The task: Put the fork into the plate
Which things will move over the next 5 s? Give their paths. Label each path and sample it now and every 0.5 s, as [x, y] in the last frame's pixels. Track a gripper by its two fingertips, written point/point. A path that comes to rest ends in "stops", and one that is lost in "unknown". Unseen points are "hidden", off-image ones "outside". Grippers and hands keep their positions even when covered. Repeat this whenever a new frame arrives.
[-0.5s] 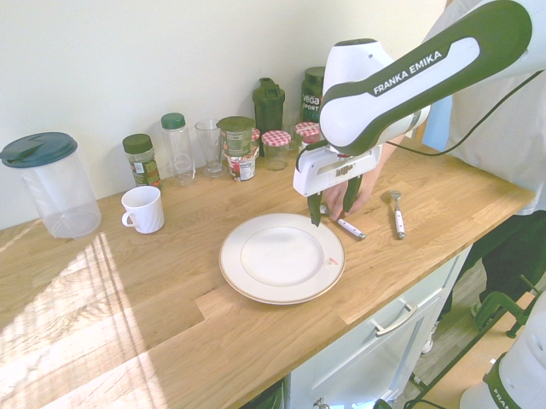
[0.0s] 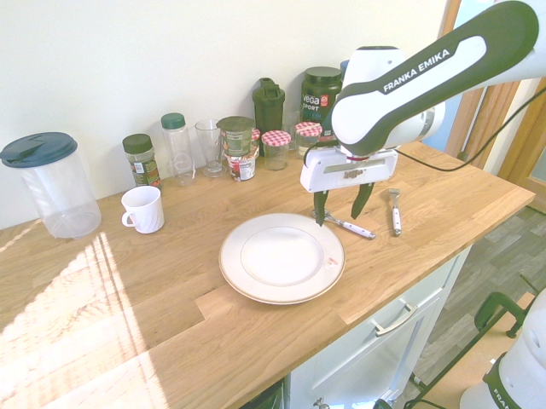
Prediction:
fork with white handle: [396, 211] [396, 211] [396, 211] [396, 211] [396, 211] [396, 211] [396, 212] [396, 212] [396, 205] [387, 196] [355, 200]
robot gripper: [320, 226]/[354, 218] [338, 219]/[374, 217] [357, 212]/[394, 217] [370, 210]/[407, 219] [375, 214]/[411, 224] [379, 218]/[408, 225] [386, 221]/[402, 225] [390, 221]/[398, 223] [391, 214]/[399, 216] [382, 206]/[391, 207] [351, 213]/[360, 212]

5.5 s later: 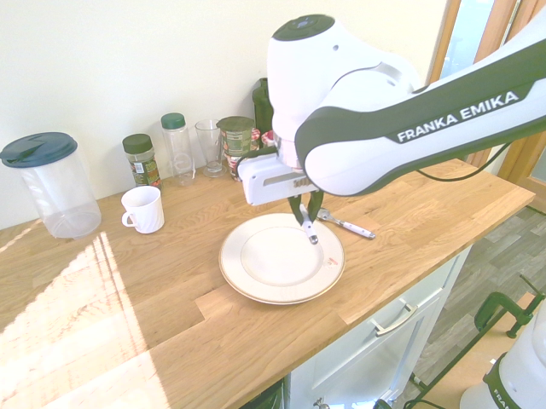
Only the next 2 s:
fork with white handle: [304, 215] [285, 255] [285, 259] stops
robot gripper: [303, 226]/[311, 223] [284, 264]/[293, 259] [284, 268]/[292, 263] stops

